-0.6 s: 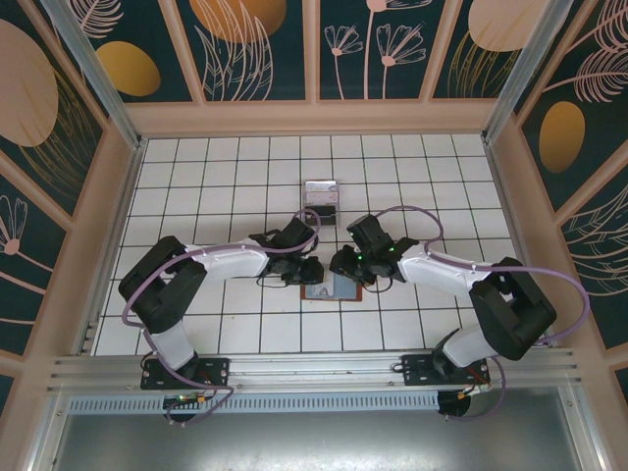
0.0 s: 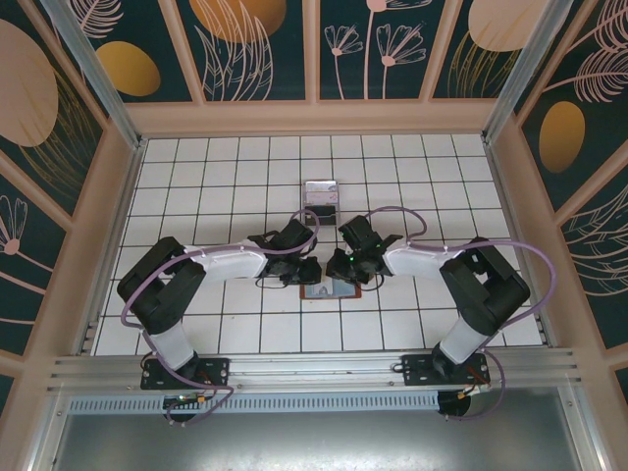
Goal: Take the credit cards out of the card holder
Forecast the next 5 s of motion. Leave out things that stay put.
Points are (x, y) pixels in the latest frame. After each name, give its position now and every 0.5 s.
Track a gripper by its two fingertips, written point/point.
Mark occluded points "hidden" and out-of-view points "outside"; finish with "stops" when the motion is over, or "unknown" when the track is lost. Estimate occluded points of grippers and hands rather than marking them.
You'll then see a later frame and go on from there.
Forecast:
brown card holder: (331, 281) (329, 281) (328, 283) (326, 283) (326, 283) (323, 281) (319, 281) (315, 281) (310, 282) stops
white patterned credit card: (321, 281) (320, 281) (318, 282) (317, 282) (325, 282) (334, 279) (331, 257) (325, 230) (319, 203) (319, 194) (320, 188)
robot's left gripper: (318, 277)/(323, 277) (317, 277)/(322, 277) (317, 278)/(321, 277) (315, 277)/(319, 277) (314, 278)/(318, 278) (309, 278)/(314, 278) (296, 280)/(302, 279) (281, 274)/(287, 274) (267, 263)/(277, 262) (254, 257)/(271, 255) (251, 258)/(268, 255)
robot's right gripper: (325, 280)/(330, 280) (323, 279)/(326, 279) (322, 285)/(324, 285) (321, 286)/(322, 286) (330, 286)/(330, 286) (336, 283)/(336, 283) (339, 255)/(339, 255) (337, 214)/(337, 214) (328, 201)/(328, 200) (322, 184)/(322, 184) (320, 190)/(320, 189)

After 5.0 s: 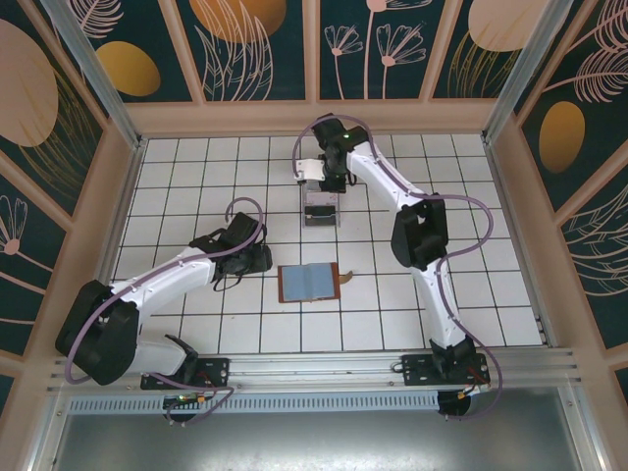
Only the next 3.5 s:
robot's left gripper: (251, 258)/(269, 255) (249, 261)/(266, 259) (240, 261)/(271, 256) (234, 235)/(269, 234) (181, 217)/(216, 210) (161, 219)/(195, 209) (166, 214)/(200, 206) (167, 213)/(202, 206)
robot's right gripper: (320, 189)/(320, 189) (321, 189)/(318, 182) (320, 176)/(316, 161) (330, 189)/(333, 154) (394, 217)/(420, 195) (414, 220)/(447, 212) stops

